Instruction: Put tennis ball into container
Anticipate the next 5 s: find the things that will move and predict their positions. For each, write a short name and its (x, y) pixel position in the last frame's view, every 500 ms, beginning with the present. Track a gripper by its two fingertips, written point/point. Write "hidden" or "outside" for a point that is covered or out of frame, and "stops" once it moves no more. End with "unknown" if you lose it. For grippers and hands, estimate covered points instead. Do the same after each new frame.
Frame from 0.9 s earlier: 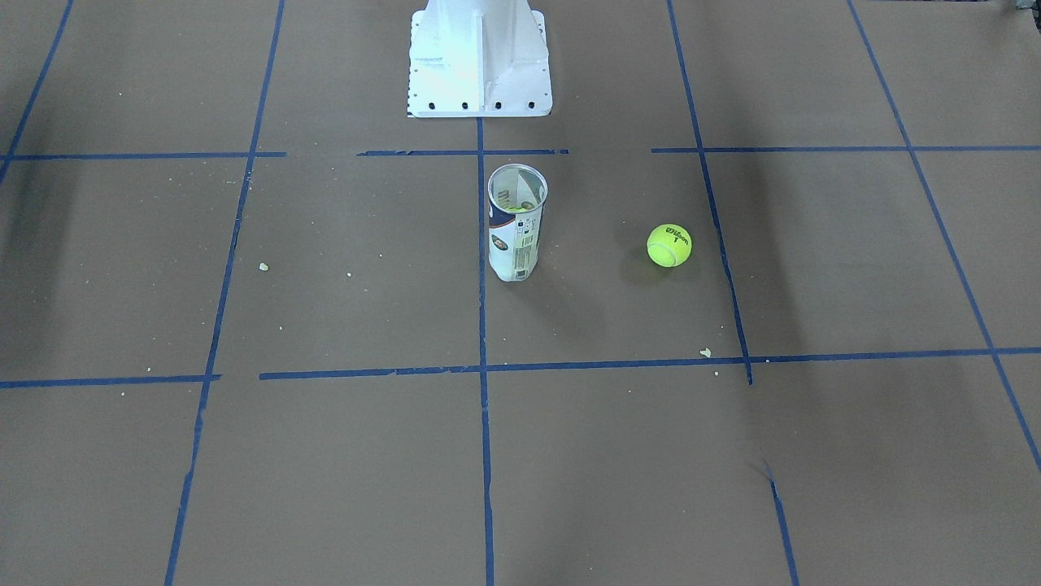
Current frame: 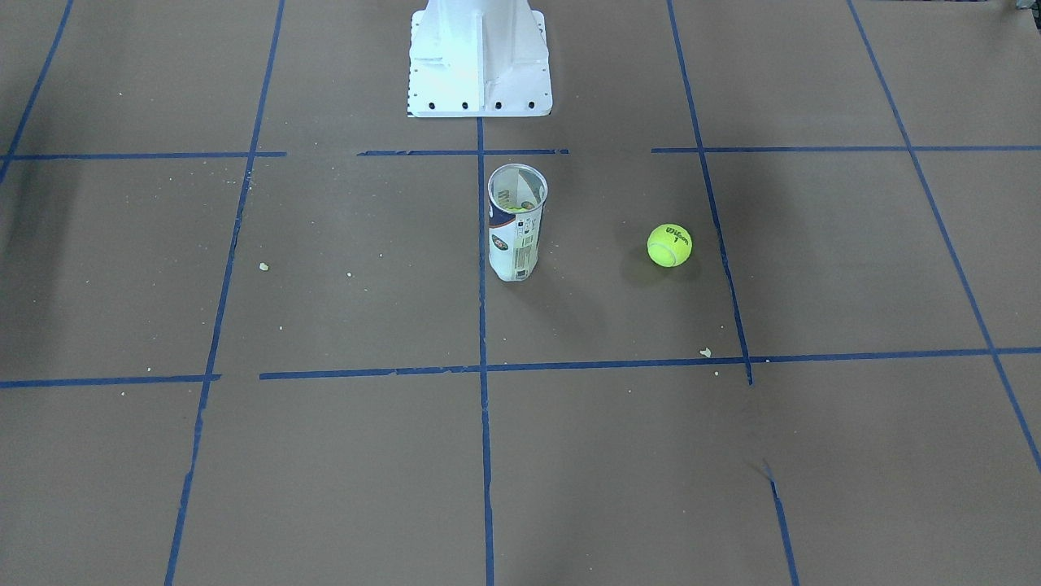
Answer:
yellow-green tennis ball: (669, 246) (669, 246) (669, 246) (669, 246) (669, 246) (669, 246) (669, 246) (669, 246) (669, 246) (685, 238) (714, 181)
robot's left gripper: outside (1018, 246)/(941, 227) (932, 247)/(859, 227) (805, 247)/(740, 237) (742, 243)/(684, 244) (712, 241)/(659, 245) (702, 244)/(650, 248) (695, 246)/(644, 250) (693, 248)/(649, 251) (697, 242)/(659, 243) (751, 193)/(702, 197)

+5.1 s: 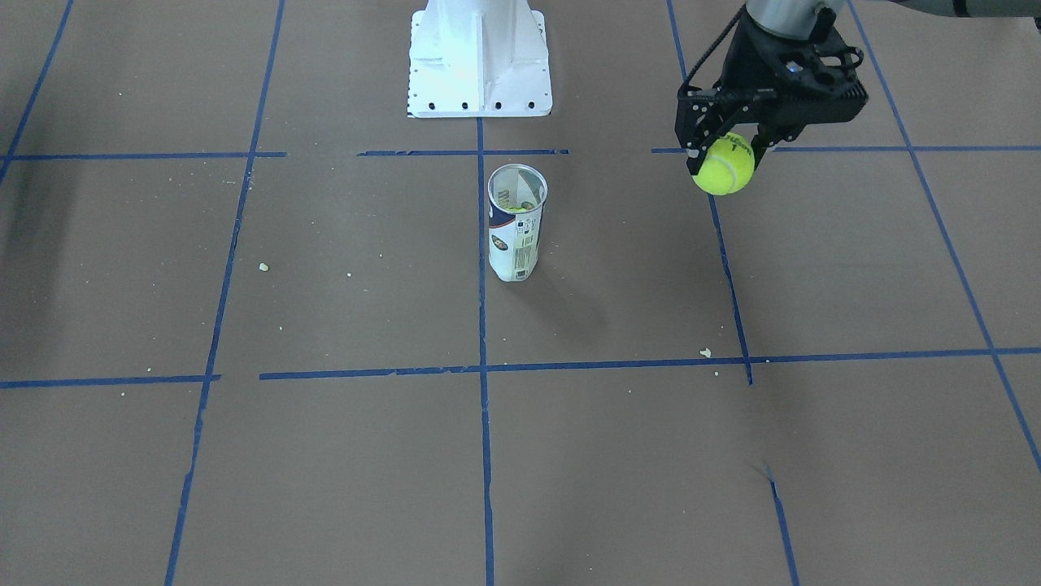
yellow-green tennis ball: (722, 164) (653, 164) (584, 164) (517, 165) (516, 178) (514, 192) stops
robot's left gripper: (744, 171)/(694, 175) (627, 140)/(577, 147) (544, 151)/(496, 159) (540, 168)/(493, 175) (548, 179)/(503, 186) (558, 175)/(493, 183) (582, 159)/(513, 160) (748, 255)/(673, 240) outside/(968, 299) outside outside

